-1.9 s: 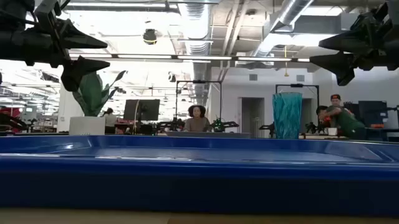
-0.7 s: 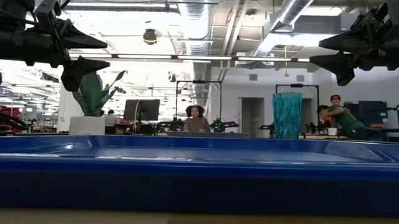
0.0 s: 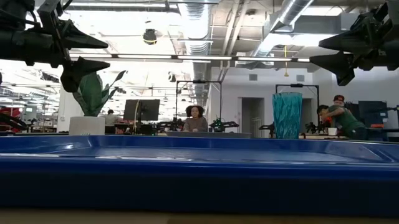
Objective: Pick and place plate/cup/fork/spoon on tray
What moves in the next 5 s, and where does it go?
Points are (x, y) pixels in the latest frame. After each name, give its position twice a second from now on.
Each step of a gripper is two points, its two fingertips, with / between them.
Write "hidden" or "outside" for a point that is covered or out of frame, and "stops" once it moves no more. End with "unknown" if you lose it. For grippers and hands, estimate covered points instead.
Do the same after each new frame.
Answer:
teal faceted plastic cup: (287, 116) (287, 116) (287, 116) (287, 116) (287, 116) (287, 116) (287, 116) (287, 116) (281, 107) (270, 82) (258, 71)
robot's left gripper: (109, 64)/(108, 47) (110, 64)/(110, 46) (109, 67)/(111, 48) (122, 24)/(119, 5) (169, 24)/(176, 6) (168, 30)/(178, 14) (167, 31)/(177, 15) (167, 31)/(176, 17) (166, 32)/(176, 18) (185, 41)/(194, 28) (210, 49)/(220, 38)
robot's right gripper: (318, 47)/(309, 63) (314, 51)/(308, 62) (313, 43)/(308, 65) (318, 8)/(312, 31) (301, 31)/(311, 41) (303, 77)/(319, 80) (291, 92)/(306, 96) (293, 97)/(304, 99) (293, 102)/(293, 102) (281, 67)/(281, 67) (266, 50)/(266, 50)

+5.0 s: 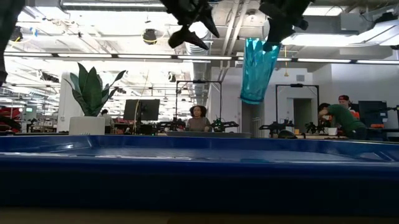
teal faceted plastic cup: (258, 71) (251, 73) (244, 75) (240, 76) (243, 74) (213, 61) (159, 39) (136, 74) (180, 89) (239, 96) (249, 99)
robot's left gripper: (210, 49)/(220, 38) (220, 46)/(229, 36) (224, 46)/(233, 35) (224, 58)/(231, 50) (224, 58)/(224, 58) (220, 53)/(220, 53) (159, 28)/(159, 28) (125, 50)/(125, 50) (179, 61)/(179, 61) (227, 76)/(227, 76) (231, 77)/(231, 77)
robot's right gripper: (266, 50)/(266, 50) (255, 52)/(255, 52) (245, 51)/(245, 51) (244, 52)/(244, 52) (239, 48)/(239, 49) (241, 28)/(245, 34) outside/(280, 8) outside/(299, 2) outside/(300, 4) outside/(303, 7) outside/(305, 10)

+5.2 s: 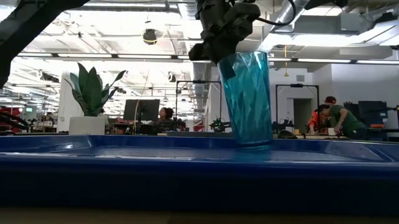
teal faceted plastic cup: (247, 100) (250, 101) (252, 102) (252, 102) (252, 102) (255, 102) (262, 103) (277, 103) (282, 104) stops
robot's left gripper: (231, 77)/(231, 77) (231, 78)/(232, 78) (233, 79)/(243, 72) (201, 47)/(212, 36) (174, 63)/(174, 62) (221, 88)/(221, 88) (244, 110)/(244, 110) (259, 116)/(259, 116) (235, 113)/(235, 113) (185, 108)/(193, 106) (162, 123)/(179, 121)
robot's right gripper: outside/(305, 10) outside/(305, 9) outside/(305, 9) outside/(305, 9) outside/(307, 11) outside/(307, 11) (307, 2)/(309, 13) (309, 4)/(311, 15) (309, 4)/(311, 15) (308, 3)/(310, 14) (305, 5)/(307, 16)

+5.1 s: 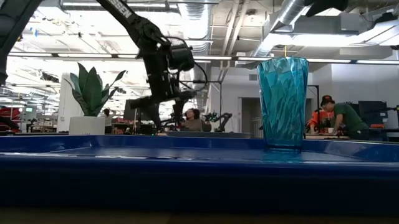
grey-blue plate: (208, 136) (212, 136) (221, 133) (221, 118) (205, 80) (180, 33) (165, 18) (165, 50) (190, 73) (222, 93) (247, 119)
robot's left gripper: (163, 129)/(180, 127) (168, 138)/(176, 137) (180, 141)/(180, 141) (182, 116)/(182, 116) (175, 77)/(175, 77) (147, 35)/(147, 35) (107, 29)/(107, 29) (105, 78)/(105, 78) (136, 94)/(136, 94) (144, 111)/(144, 111) (150, 116)/(152, 115)

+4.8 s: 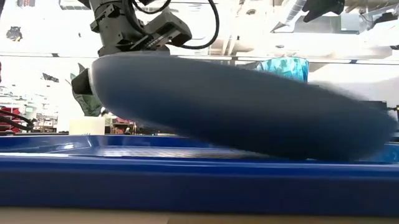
grey-blue plate: (243, 107) (254, 141) (254, 142) (254, 142) (254, 142) (277, 142) (301, 142) (309, 141) (324, 141) (324, 141) (328, 141)
robot's left gripper: (147, 119)/(147, 119) (153, 119)/(161, 115) (148, 102)/(165, 93) (108, 93)/(109, 92) (105, 104)/(105, 104) (105, 121)/(105, 121) (135, 140)/(135, 140) (174, 124)/(174, 124) (145, 109)/(145, 109) (151, 128)/(151, 128) (168, 128)/(168, 128)

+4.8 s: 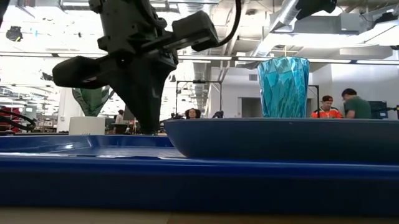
grey-blue plate: (324, 141) (333, 142) (337, 142) stops
robot's left gripper: (153, 131)/(153, 131) (183, 132)/(183, 132) (180, 134)/(180, 134) (141, 90)/(144, 90) (44, 69)/(60, 74) outside/(3, 82) (42, 103)/(64, 102) (61, 115)/(77, 119) (54, 142)/(72, 145) (63, 148)/(67, 148) (77, 137)/(77, 137)
robot's right gripper: (296, 10)/(297, 20) (296, 10)/(297, 20) (295, 9)/(296, 19) (295, 9)/(296, 19) (293, 10)/(295, 20) (276, 19)/(279, 28) (274, 21)/(278, 30) stops

